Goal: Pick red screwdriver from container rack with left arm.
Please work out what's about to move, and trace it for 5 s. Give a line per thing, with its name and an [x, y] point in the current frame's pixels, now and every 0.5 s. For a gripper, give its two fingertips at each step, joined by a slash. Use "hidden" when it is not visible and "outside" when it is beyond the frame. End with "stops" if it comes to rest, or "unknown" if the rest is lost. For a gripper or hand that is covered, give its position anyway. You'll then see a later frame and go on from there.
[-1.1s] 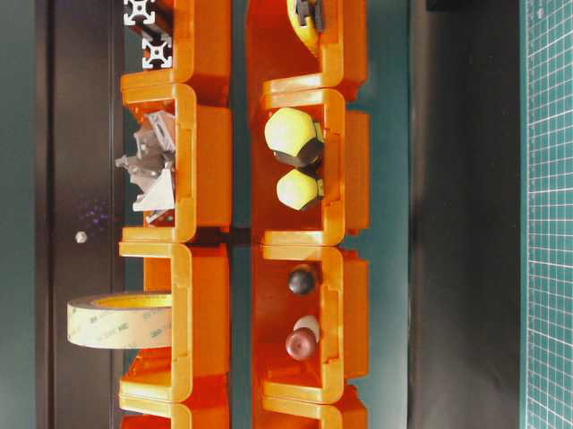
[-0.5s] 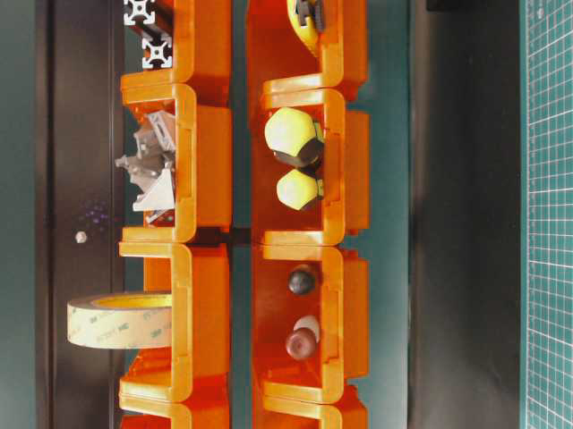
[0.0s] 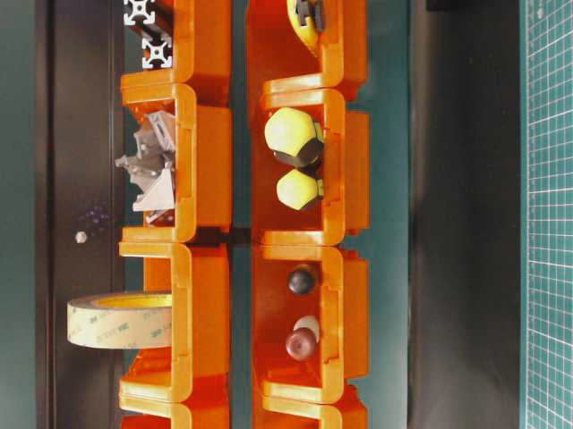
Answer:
red and white screwdriver: [304, 337] [304, 337] [304, 337] [304, 337] [304, 337] [304, 337] [304, 337] [304, 337] [291, 335] [279, 334] [248, 334]
black gripper: outside outside outside [228, 363]/[235, 365] [227, 339]/[247, 343] [241, 332]/[295, 344] [262, 329]/[339, 348] [272, 327]/[346, 344] [260, 328]/[317, 342] [247, 328]/[288, 340] [211, 333]/[239, 342]

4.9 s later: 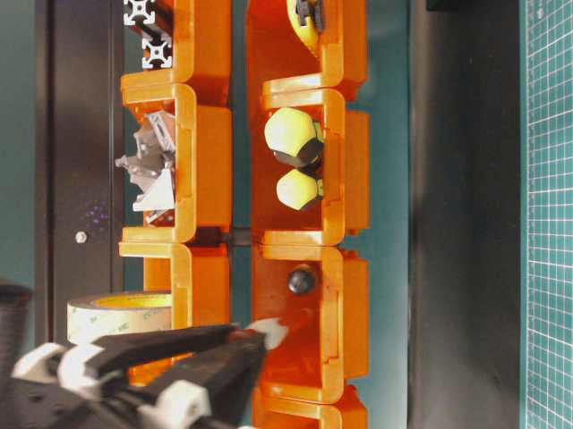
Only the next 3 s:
red and white screwdriver: [269, 332] [162, 342] [105, 364] [241, 344] [450, 282] hidden hidden
black gripper: [237, 329]/[265, 338] [101, 350]/[130, 362] outside outside [394, 310]/[457, 352] [392, 274]/[479, 326] [391, 237]/[502, 300]

